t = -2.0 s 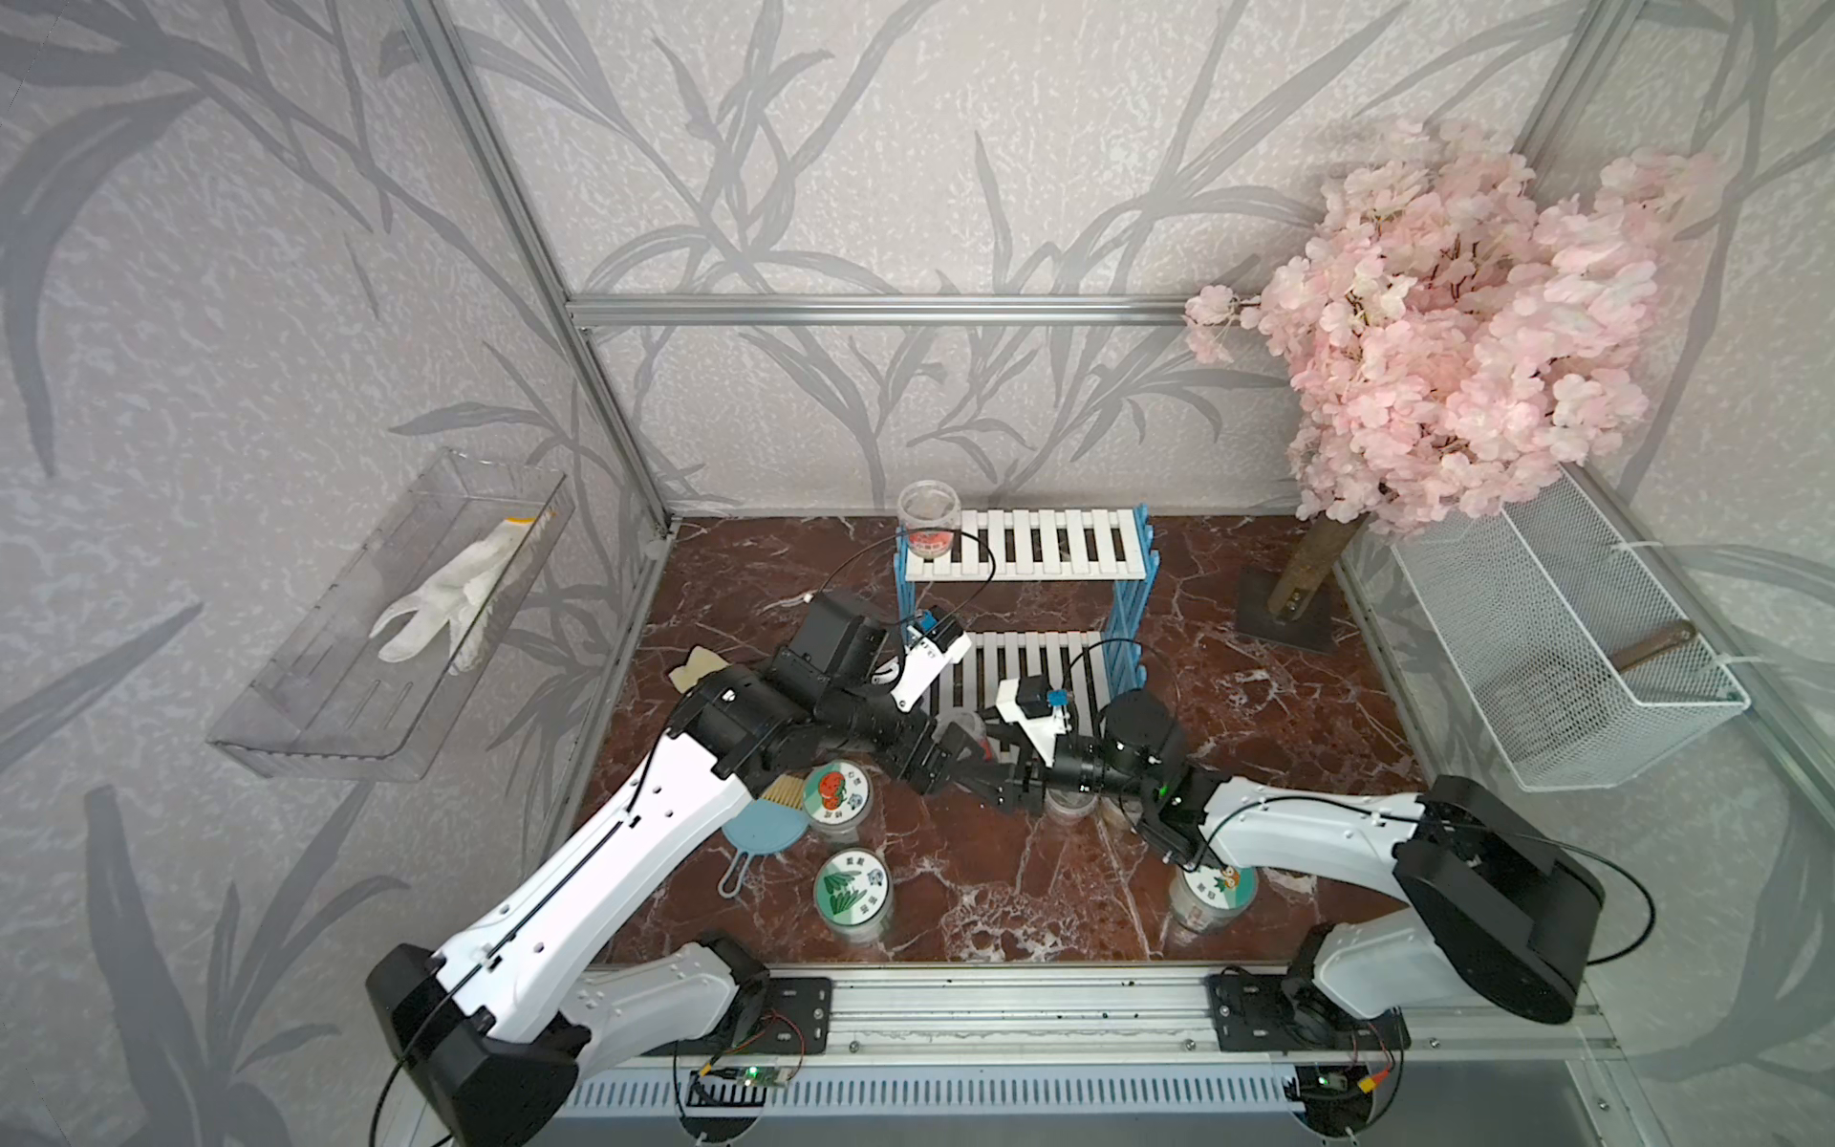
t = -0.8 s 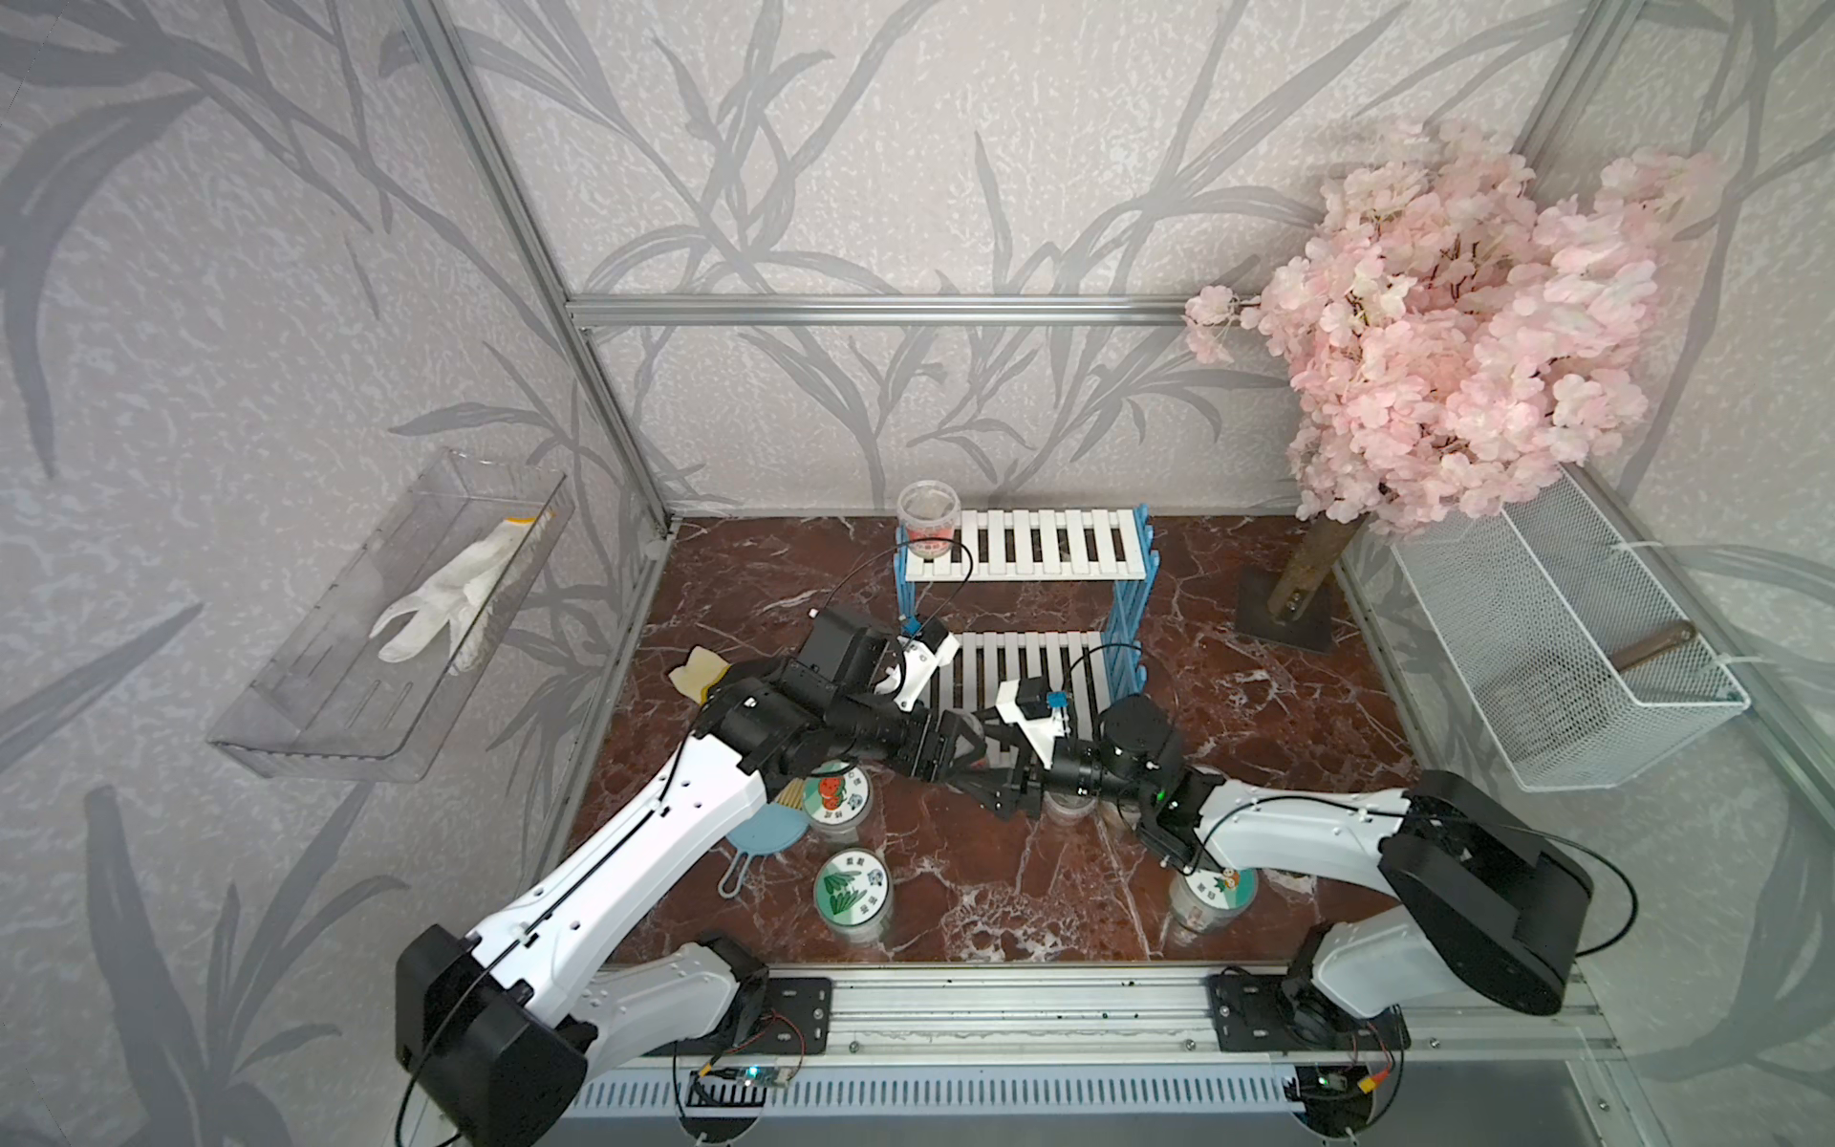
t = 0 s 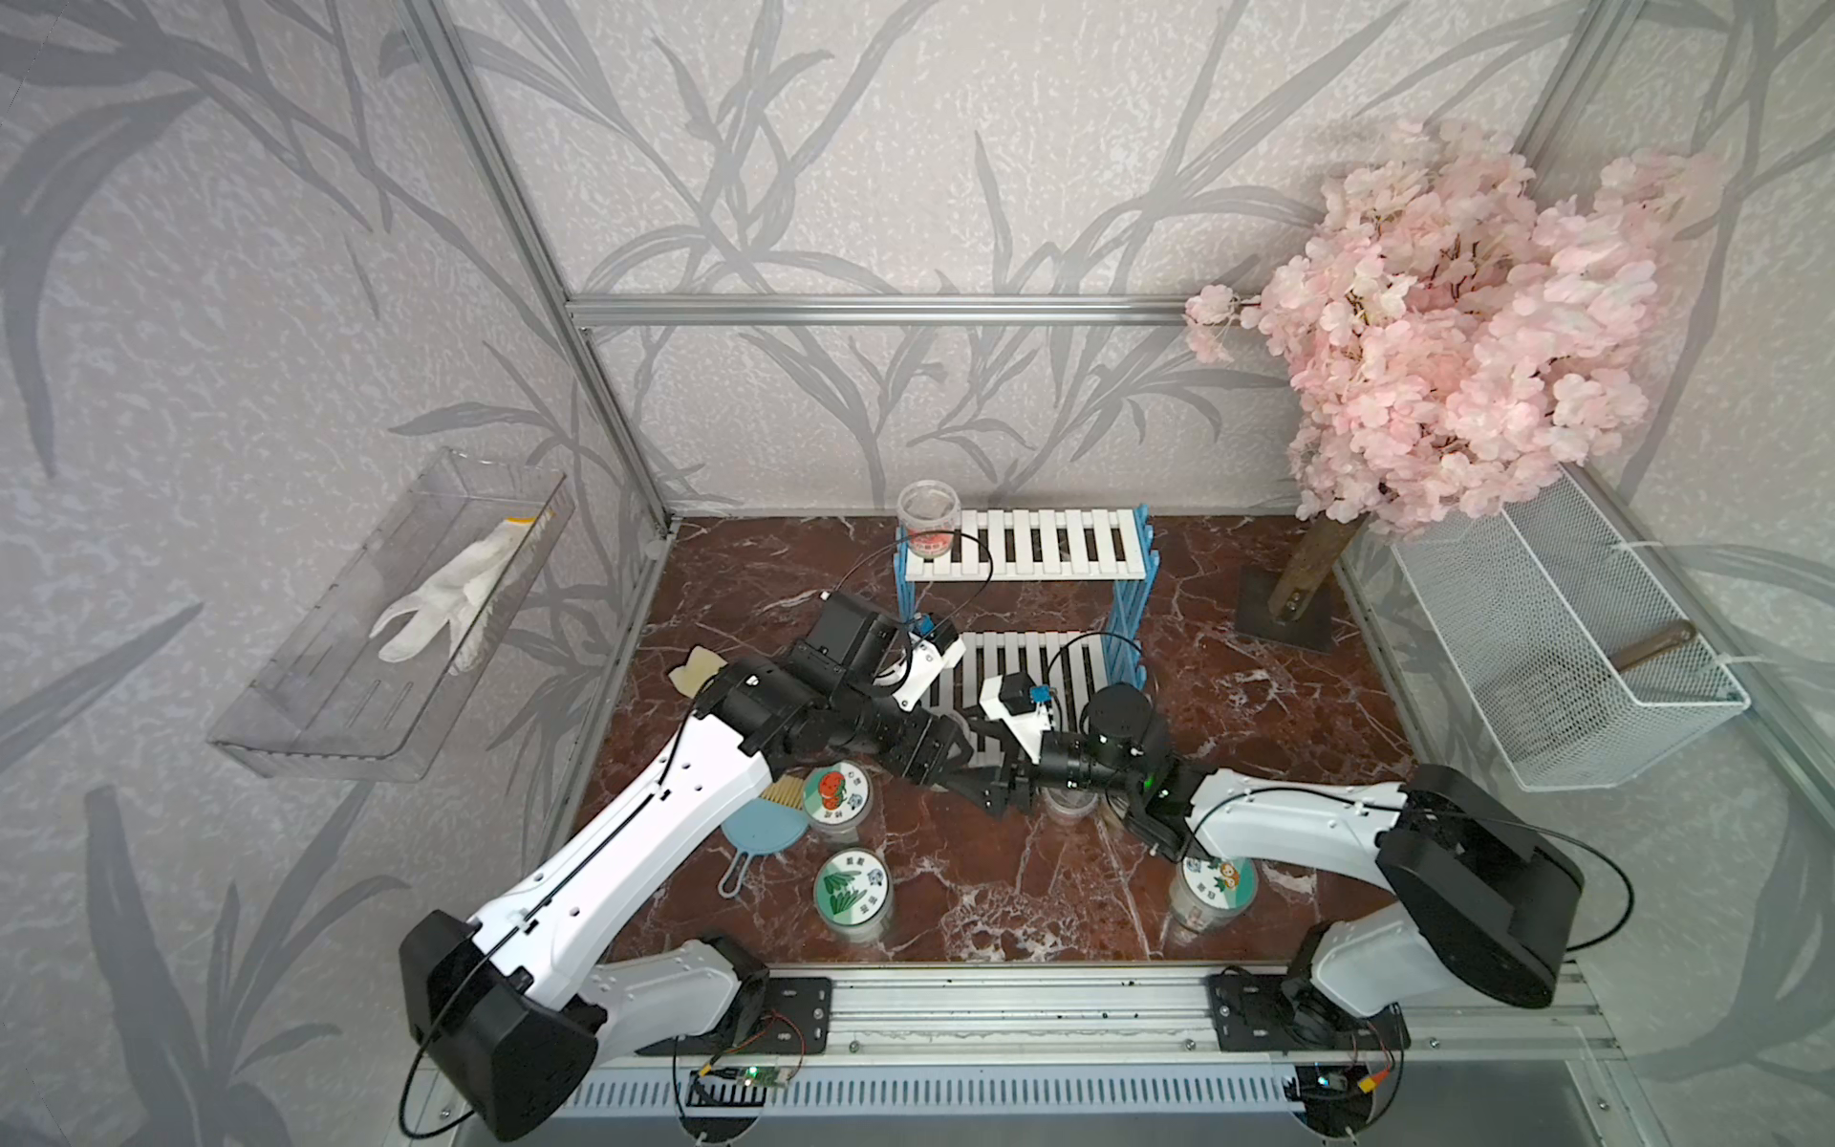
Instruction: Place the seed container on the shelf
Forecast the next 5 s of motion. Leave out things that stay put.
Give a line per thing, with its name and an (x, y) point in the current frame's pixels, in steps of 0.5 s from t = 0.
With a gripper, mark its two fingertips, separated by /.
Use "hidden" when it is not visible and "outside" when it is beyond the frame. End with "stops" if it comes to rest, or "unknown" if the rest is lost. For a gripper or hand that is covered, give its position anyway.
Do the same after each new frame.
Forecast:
small clear seed container with red contents: (955, 746) (955, 746) (955, 743) (975, 710) (997, 624) (1006, 542) (1001, 530) stops
robot's left gripper: (925, 726)/(970, 757) (927, 719)/(975, 754) (925, 716)/(978, 755) (855, 652)/(932, 687) (821, 660)/(900, 669) (847, 668)/(921, 678) (849, 672)/(922, 683) (848, 672)/(922, 683) (854, 675)/(927, 687) (855, 649)/(924, 658) (858, 627)/(925, 632)
robot's right gripper: (935, 775)/(950, 719) (925, 771)/(939, 719) (928, 771)/(941, 724) (953, 749)/(971, 702) (972, 641)/(1003, 600) (975, 554)/(1013, 527) (971, 520)/(1011, 499) (970, 531)/(1016, 507) (976, 547)/(1035, 510) (1002, 533)/(1062, 497) (975, 518)/(1038, 483)

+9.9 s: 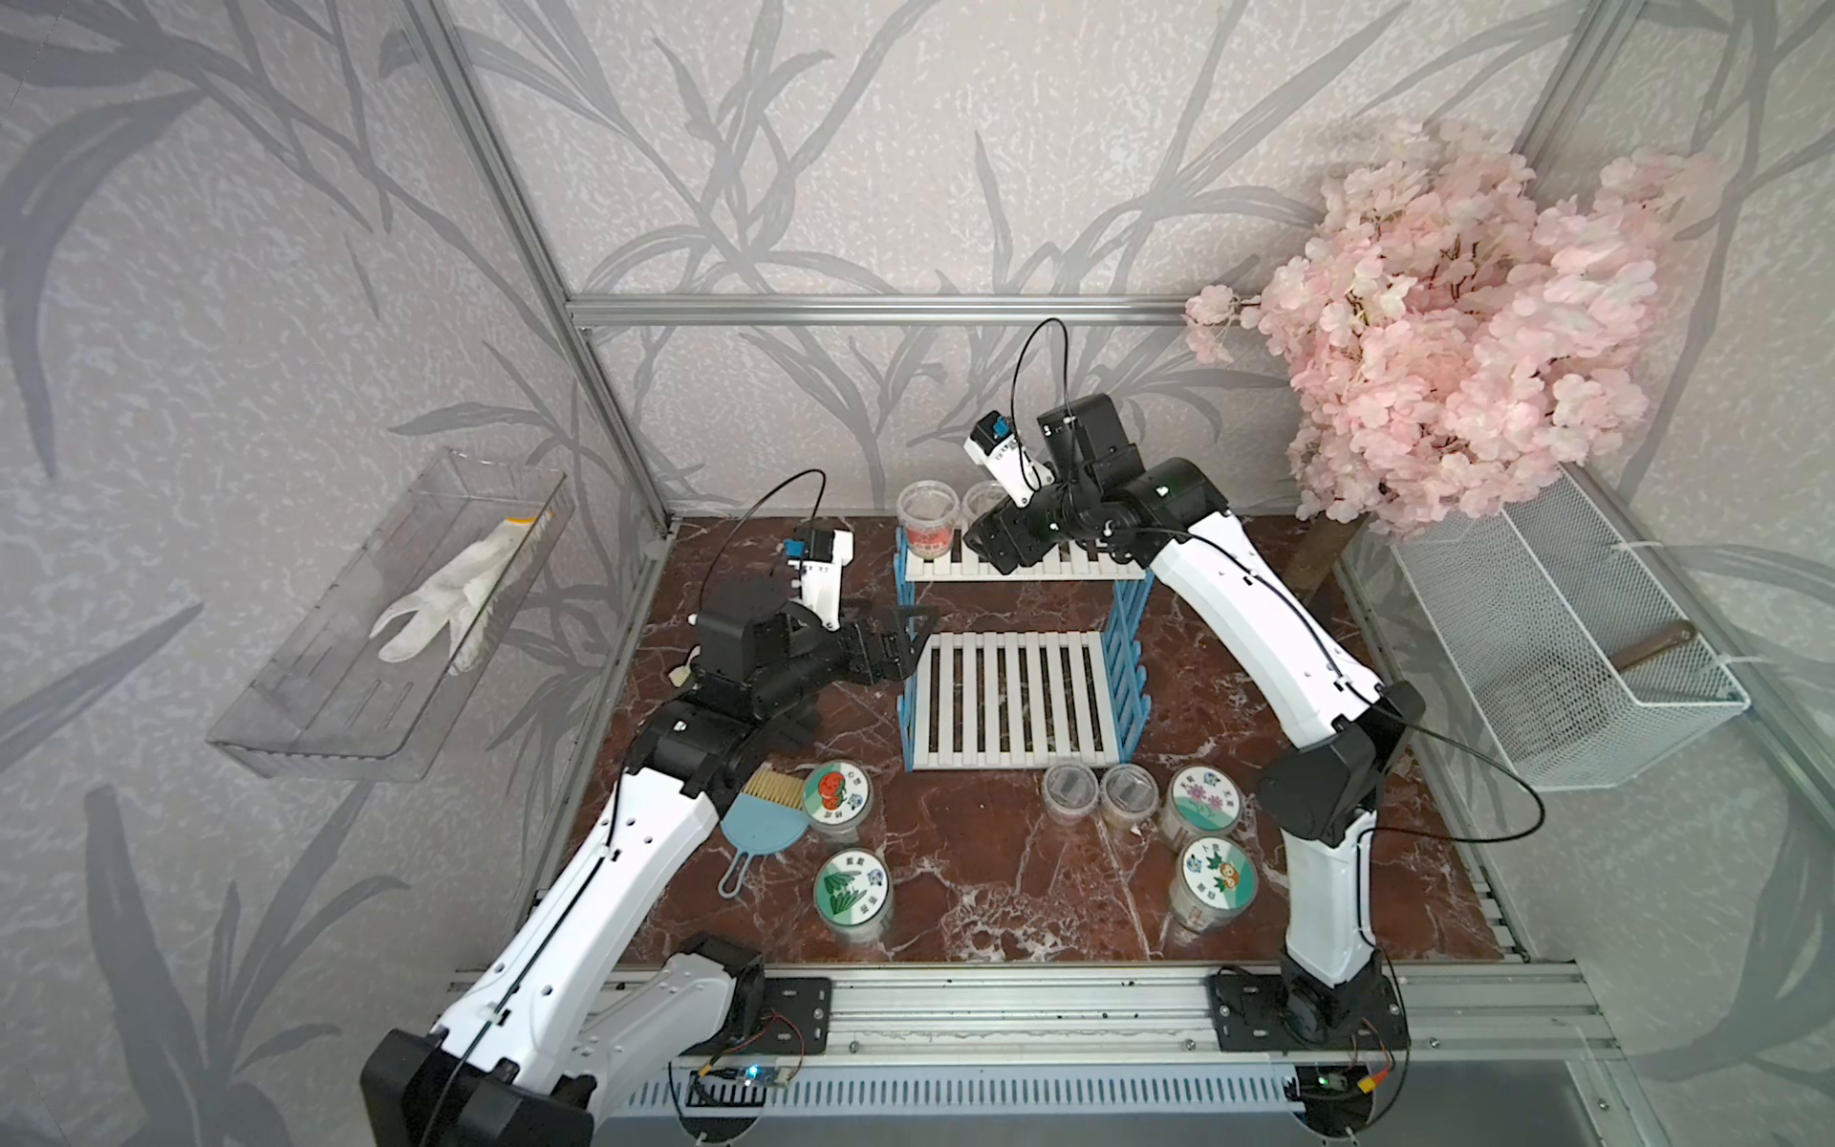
robot's left gripper: (872, 603)/(935, 611) (873, 606)/(936, 615) (873, 606)/(935, 615) (872, 608)/(935, 616) (871, 621)/(934, 633) (917, 698)/(969, 722) (986, 776)/(1033, 830) (1026, 765)/(1058, 840) (1047, 752)/(1078, 823) stops
robot's right gripper: (967, 540)/(1011, 503) (971, 545)/(1021, 502) (977, 559)/(1031, 509) (1006, 535)/(1051, 501) (1018, 567)/(1070, 528) (1067, 688)/(1121, 659) (1101, 753)/(1158, 736) (1117, 764)/(1173, 752) (1107, 798)/(1160, 782) stops

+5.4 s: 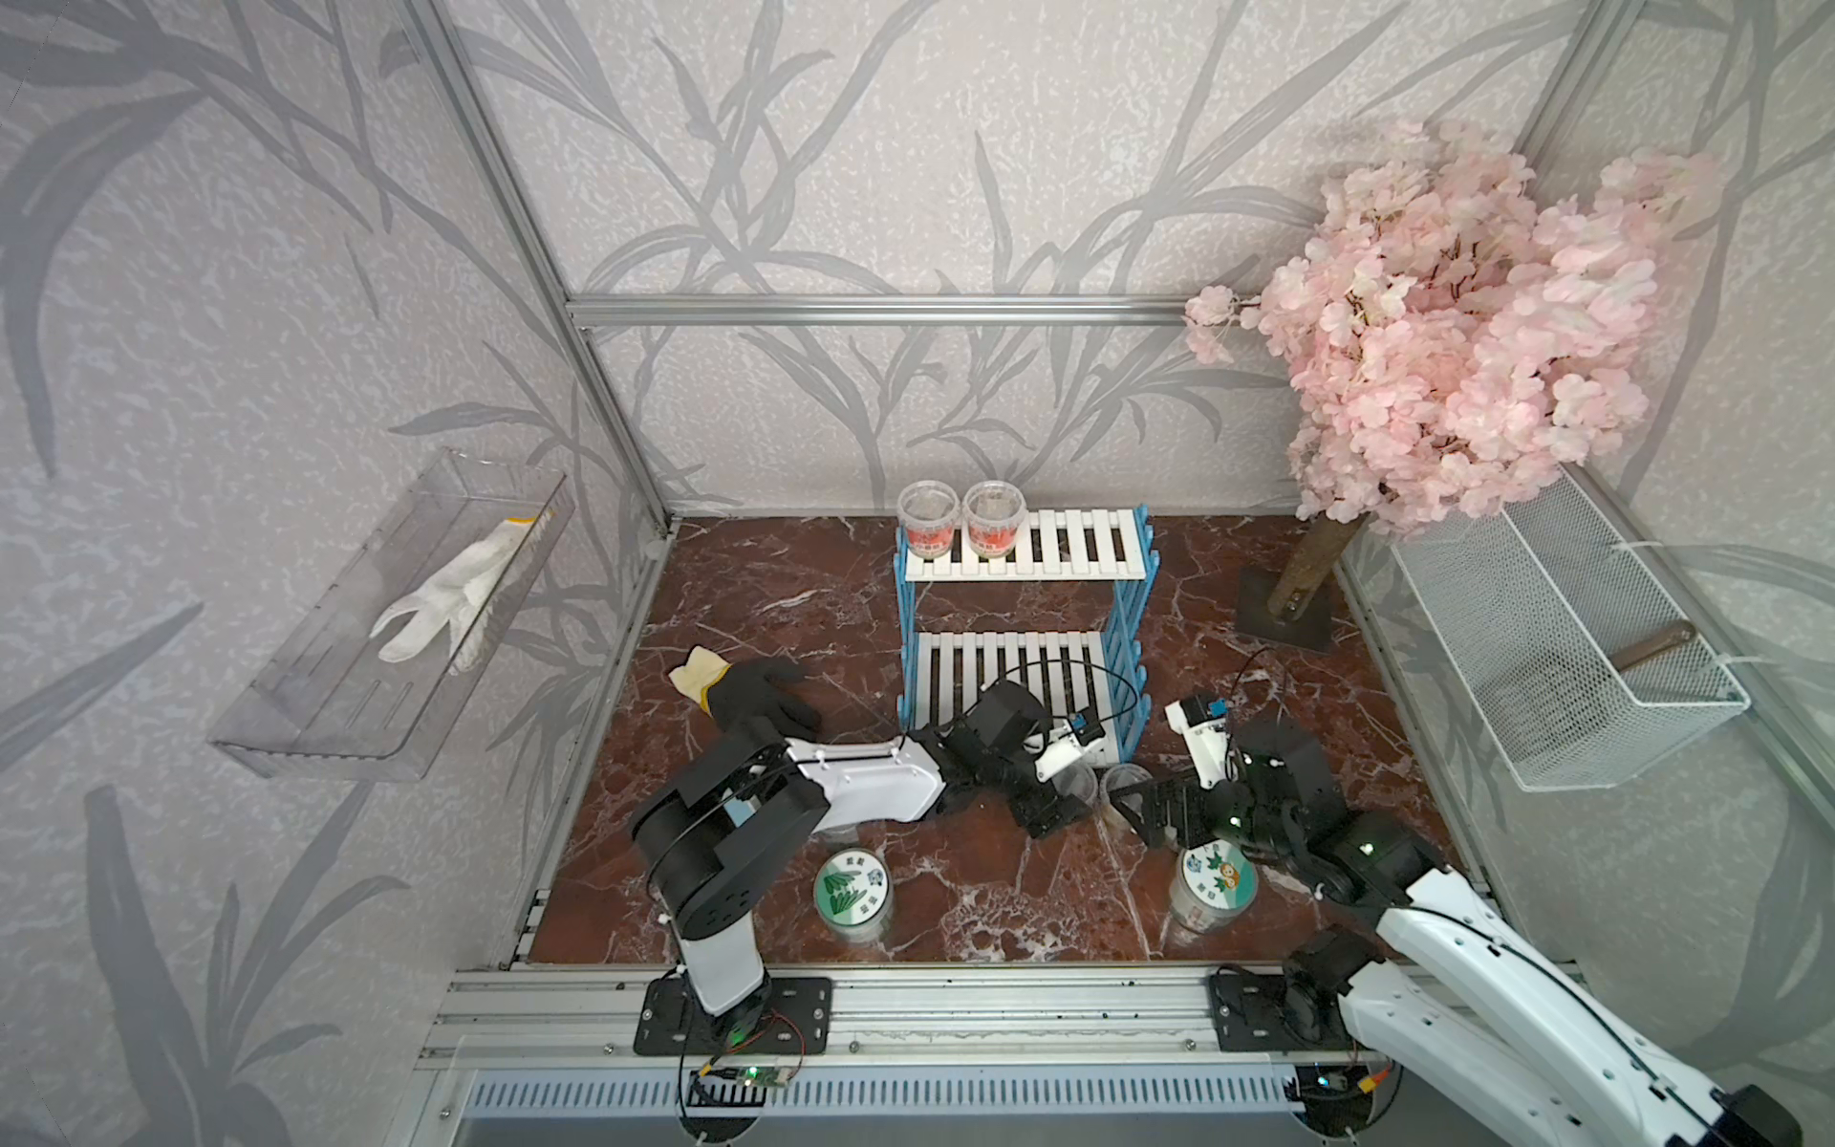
small clear seed container with red contents: (1069, 789) (1067, 787) (1064, 785) (1061, 783) (1056, 780) (1027, 734) (998, 727) stops
robot's left gripper: (1062, 759)/(1088, 814) (1056, 756)/(1082, 805) (1050, 760)/(1079, 813) (1053, 762)/(1079, 809) (1051, 762)/(1077, 806) (1015, 718)/(1054, 748) (978, 713)/(1025, 733) stops
robot's right gripper: (1112, 798)/(1168, 783) (1116, 794)/(1174, 779) (1118, 793)/(1176, 779) (1118, 795)/(1177, 782) (1119, 794)/(1178, 781) (1119, 768)/(1172, 745) (1044, 791)/(1077, 730) (1007, 778)/(1039, 707) (989, 770)/(1016, 712) (981, 759)/(1006, 706) (976, 759)/(1001, 705)

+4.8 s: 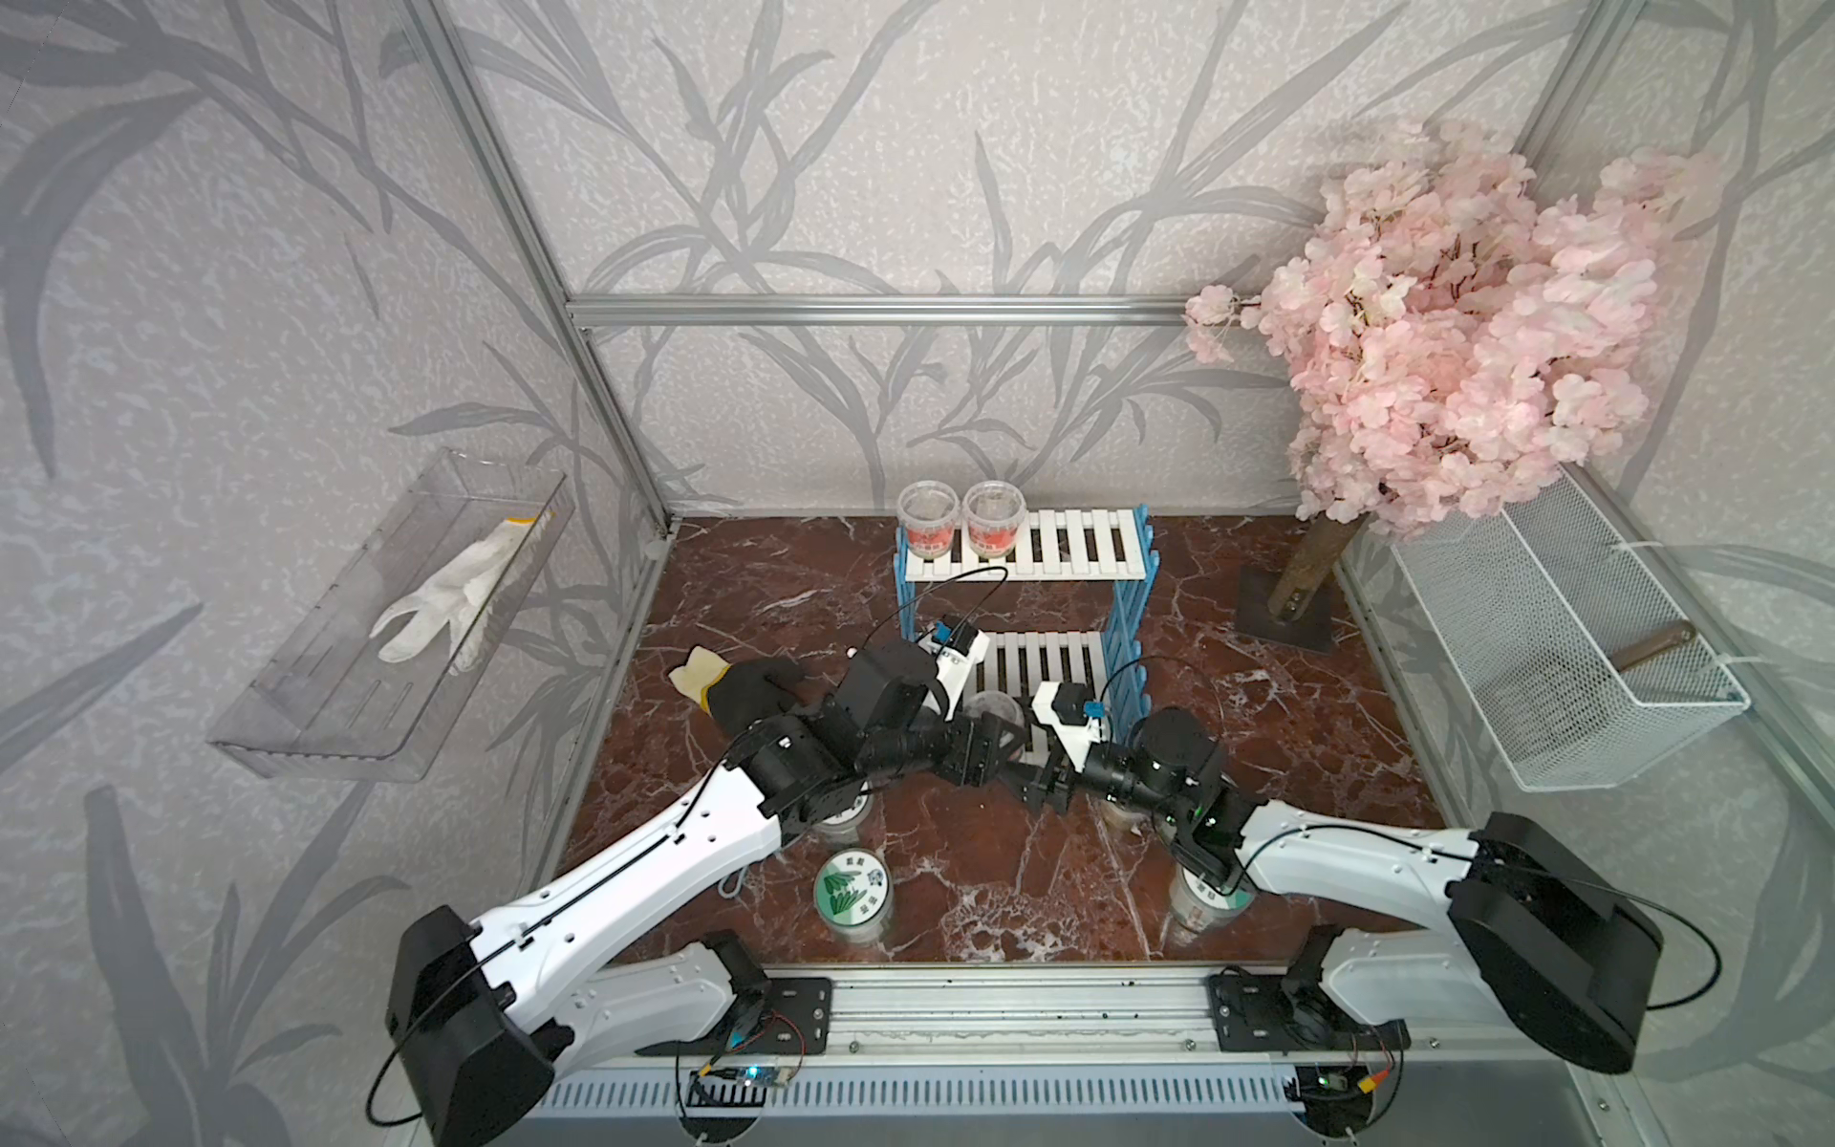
small clear seed container with red contents: (992, 728) (992, 725) (995, 723) (1009, 720) (1047, 689) (1058, 650) (1062, 610) (1066, 570) (1067, 555) (1067, 546) (1067, 539)
robot's left gripper: (975, 716)/(1023, 737) (975, 715)/(1023, 737) (976, 712)/(1035, 739) (973, 704)/(1036, 734) (911, 672)/(982, 695) (906, 680)/(976, 698) (912, 684)/(980, 705) (912, 680)/(980, 705) (912, 669)/(981, 694) (916, 650)/(986, 673) (900, 641)/(973, 659)
robot's right gripper: (978, 759)/(1003, 705) (978, 756)/(1000, 709) (979, 752)/(1001, 708) (992, 748)/(1016, 706) (1024, 719)/(1056, 680) (1051, 646)/(1090, 615) (1045, 597)/(1085, 573) (1043, 581)/(1083, 558) (1049, 568)/(1090, 547) stops

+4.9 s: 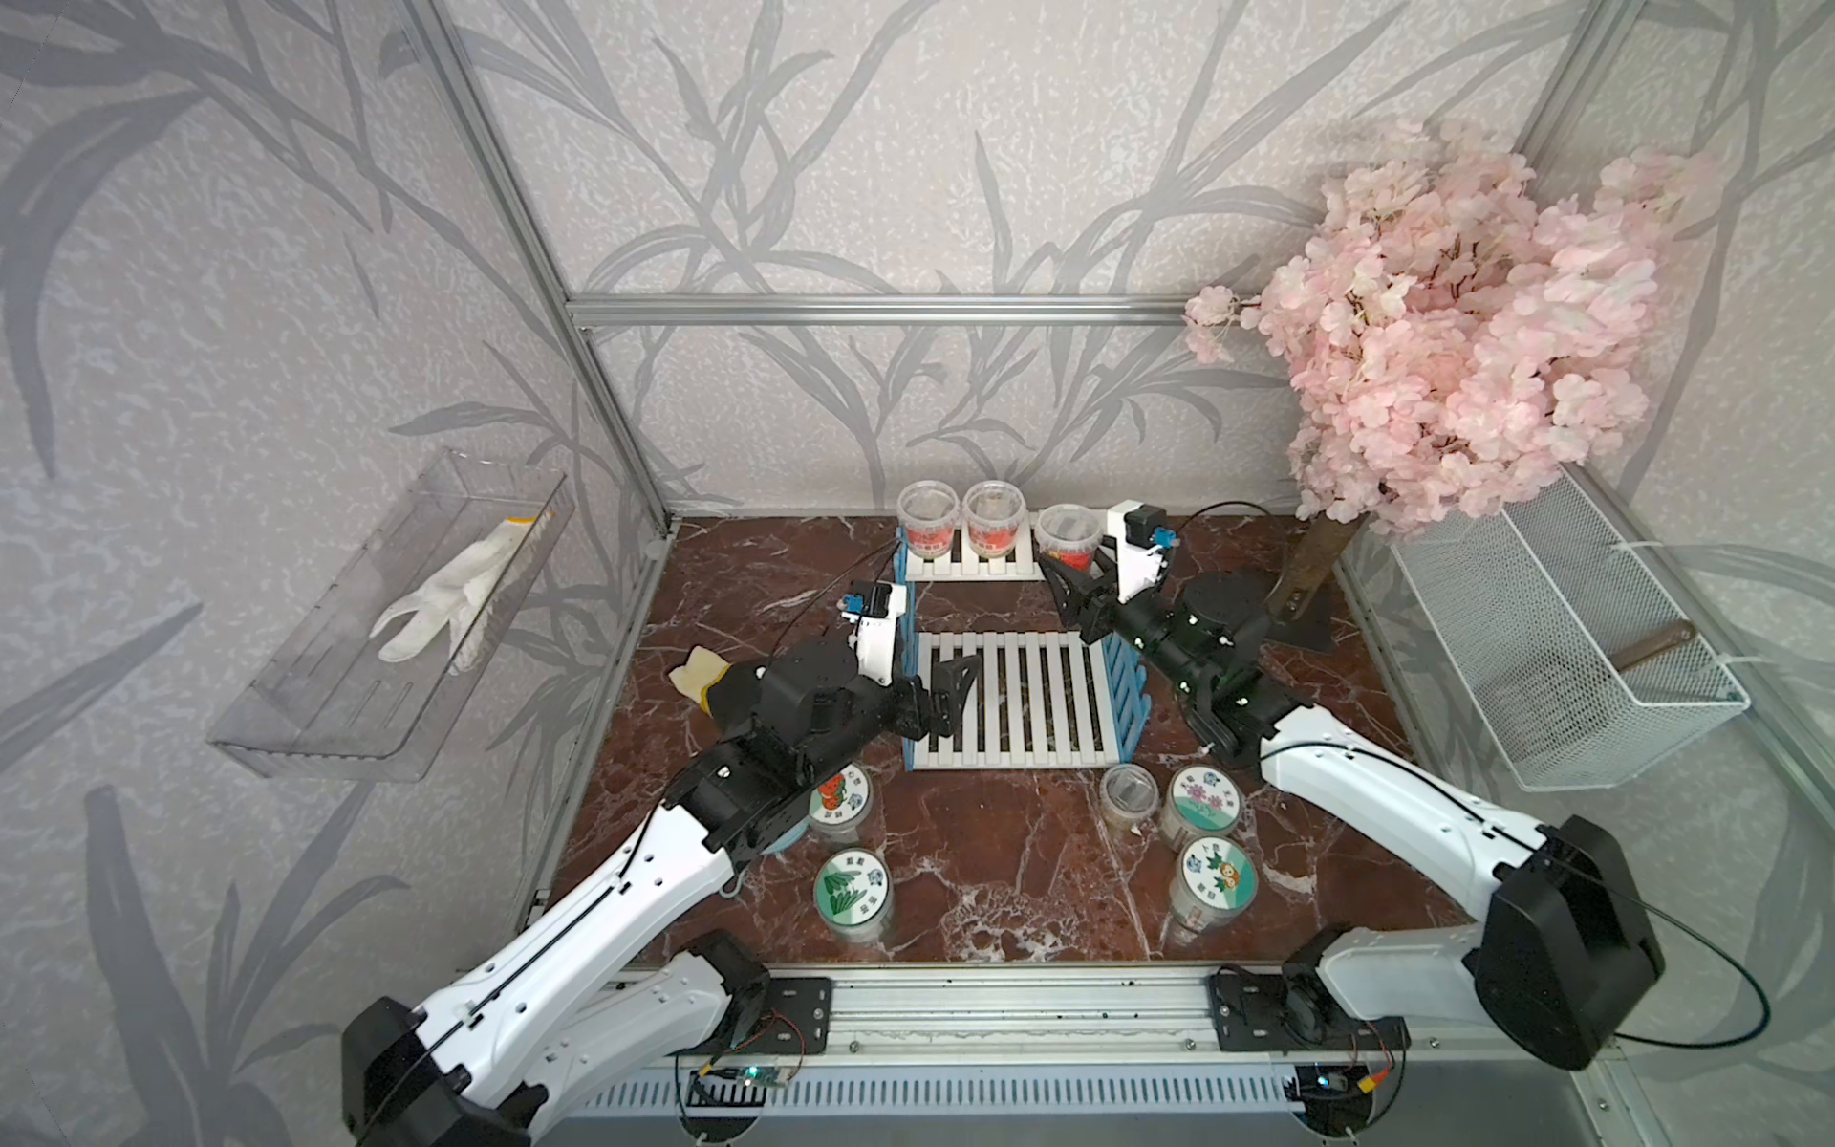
robot's left gripper: (902, 642)/(975, 661) (903, 638)/(975, 655) (910, 634)/(981, 651) (909, 633)/(980, 651) (909, 634)/(980, 651) (910, 637)/(980, 654) (912, 640)/(982, 659) (911, 641)/(981, 660) (911, 644)/(982, 663) (938, 616)/(1006, 640) (940, 613)/(1008, 637)
robot's right gripper: (1042, 557)/(1083, 536) (1040, 559)/(1081, 538) (1034, 548)/(1075, 528) (1032, 545)/(1073, 526) (1029, 545)/(1077, 524) (1036, 559)/(1092, 533) (1050, 569)/(1108, 540) (1058, 537)/(1122, 510) (1042, 533)/(1109, 507) (1030, 532)/(1097, 507) (1030, 536)/(1089, 513)

